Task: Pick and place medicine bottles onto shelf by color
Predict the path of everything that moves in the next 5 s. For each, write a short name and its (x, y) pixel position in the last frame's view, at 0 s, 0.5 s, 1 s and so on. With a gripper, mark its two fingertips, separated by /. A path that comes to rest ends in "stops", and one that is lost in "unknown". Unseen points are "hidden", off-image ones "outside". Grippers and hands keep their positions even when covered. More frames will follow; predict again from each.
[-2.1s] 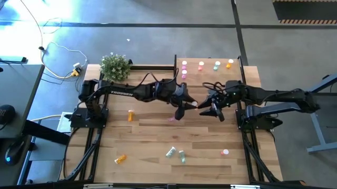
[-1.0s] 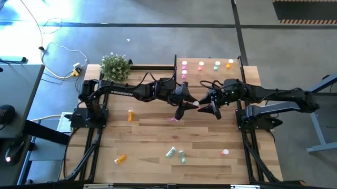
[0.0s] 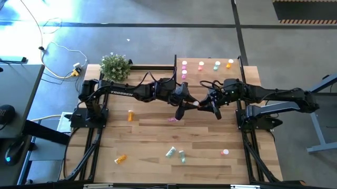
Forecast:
red medicine bottle with white cap: (196, 105) (198, 102) (199, 99) (206, 87) (218, 70) (211, 72) (204, 75) (201, 74) stops
robot's left gripper: (199, 103)/(199, 107) (199, 102)/(199, 107) (198, 94)/(198, 102) (189, 76)/(189, 85) (175, 52)/(177, 61) (169, 46)/(172, 54) stops
robot's right gripper: (197, 109)/(197, 106) (198, 109)/(197, 107) (199, 108)/(199, 106) (208, 82)/(209, 80) (214, 72)/(216, 72) (204, 78)/(207, 77) (201, 78)/(203, 77) (197, 76)/(200, 75) (198, 75)/(200, 74) (197, 75)/(201, 74) (198, 74)/(202, 73)

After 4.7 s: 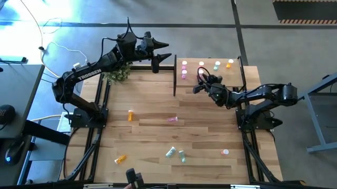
robot's left gripper: (169, 45)/(171, 54) (169, 45)/(171, 54) (169, 45)/(171, 54) (167, 69)/(168, 76) (165, 98)/(166, 105) (159, 118)/(162, 126) (151, 130)/(152, 138) (150, 130)/(151, 139) (147, 127)/(148, 136) stops
robot's right gripper: (197, 76)/(201, 74) (199, 73)/(203, 71) (201, 71)/(205, 69) (195, 88)/(198, 84) (194, 115)/(195, 111) (192, 133)/(193, 129) (184, 145)/(186, 142) (184, 153)/(188, 149) (180, 157)/(186, 154) (181, 159)/(187, 156) (183, 159)/(187, 157)

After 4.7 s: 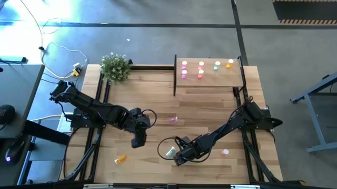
teal medicine bottle with white cap: hidden hidden (177, 141) (189, 119) (208, 88) (219, 81) (221, 79) (224, 78) (230, 74) (233, 73) (225, 78)
robot's left gripper: (145, 126)/(146, 135) (145, 126)/(146, 135) (145, 122)/(146, 131) (147, 105)/(148, 114) (150, 87)/(152, 95) (149, 71)/(153, 80) (148, 67)/(152, 75) (146, 63)/(150, 71) stops
robot's right gripper: (181, 159)/(187, 156) (183, 159)/(186, 158) (179, 155)/(181, 154) (182, 125)/(185, 124) (206, 88)/(208, 87) (215, 82)/(218, 82) (221, 79)/(224, 79) (221, 78)/(224, 79) (224, 71)/(228, 71) (232, 73)/(235, 74) (219, 81)/(222, 81)

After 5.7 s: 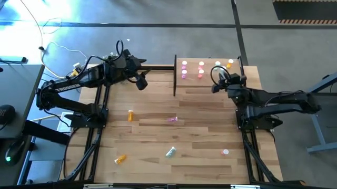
robot's left gripper: (147, 61)/(151, 69) (147, 61)/(151, 69) (147, 61)/(151, 69) (147, 61)/(151, 69) (147, 61)/(151, 69) (147, 61)/(151, 69) (147, 61)/(151, 69) (146, 61)/(151, 69) (146, 61)/(151, 69) (145, 64)/(149, 72) (141, 90)/(145, 97)
robot's right gripper: (219, 73)/(222, 72) (217, 75)/(219, 74) (215, 75)/(218, 74) (214, 75)/(217, 74) (213, 76)/(217, 76) (214, 76)/(218, 75) (213, 78)/(217, 77) (214, 79)/(217, 78) (214, 80)/(218, 80) (213, 86)/(216, 85) (206, 98)/(208, 97)

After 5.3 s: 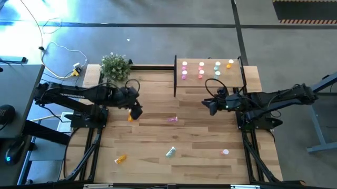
orange medicine bottle with white cap: (131, 115) hidden hidden hidden hidden hidden hidden hidden (180, 112) (183, 111) (183, 111)
robot's left gripper: (137, 100)/(142, 106) (129, 109)/(135, 112) (126, 112)/(133, 115) (127, 116)/(134, 118) (126, 117)/(133, 119) (129, 119)/(132, 120) (144, 118)/(147, 120) (170, 116)/(171, 119) (180, 113)/(181, 116) (183, 112)/(183, 116) (183, 113)/(183, 117)
robot's right gripper: (202, 102)/(204, 100) (198, 96)/(200, 93) (203, 88)/(206, 82) (206, 86)/(208, 80) (205, 87)/(208, 81) (206, 88)/(208, 82) (205, 91)/(207, 85) (204, 90)/(205, 85) (200, 92)/(200, 84) (191, 110)/(191, 101) (183, 114)/(183, 106)

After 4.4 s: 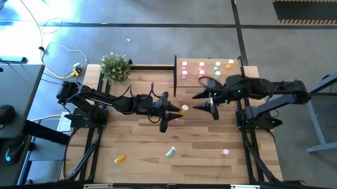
orange medicine bottle with white cap: (183, 110) (183, 111) (183, 111) (184, 111) (191, 102) (211, 81) (228, 68) hidden hidden hidden hidden
robot's left gripper: (183, 112)/(183, 116) (183, 113)/(183, 117) (183, 113)/(183, 117) (183, 112)/(183, 117) (181, 106)/(182, 115) (176, 96)/(177, 105) (175, 88)/(177, 97) (174, 82)/(176, 90) stops
robot's right gripper: (193, 106)/(193, 98) (183, 114)/(183, 106) (183, 112)/(183, 108) (183, 112)/(183, 108) (187, 106)/(188, 102) (209, 80)/(211, 78) (232, 67)/(236, 66) (232, 73)/(236, 73) stops

